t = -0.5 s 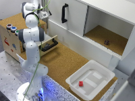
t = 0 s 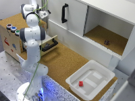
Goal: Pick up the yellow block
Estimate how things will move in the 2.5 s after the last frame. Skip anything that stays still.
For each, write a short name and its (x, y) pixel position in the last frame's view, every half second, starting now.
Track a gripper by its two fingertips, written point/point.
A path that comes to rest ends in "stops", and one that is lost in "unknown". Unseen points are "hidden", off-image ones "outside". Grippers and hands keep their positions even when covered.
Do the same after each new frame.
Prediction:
yellow block: hidden hidden hidden hidden (39, 26) (46, 30)
gripper: (38, 19)/(33, 22) (38, 20)/(34, 22) (38, 20)/(36, 21) (39, 19)/(37, 20) (40, 22)/(37, 22) (48, 27)/(45, 27)

